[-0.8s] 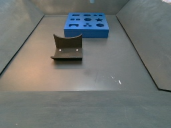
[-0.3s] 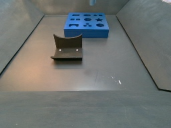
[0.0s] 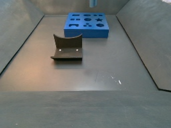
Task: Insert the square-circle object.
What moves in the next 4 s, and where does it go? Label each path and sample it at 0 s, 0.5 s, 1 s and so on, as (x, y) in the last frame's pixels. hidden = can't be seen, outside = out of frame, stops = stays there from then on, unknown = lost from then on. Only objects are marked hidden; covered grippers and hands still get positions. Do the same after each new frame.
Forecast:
light blue two-pronged peg: (93, 3) (95, 5) (97, 6) (96, 6) (96, 6) (96, 7) (99, 7) stops

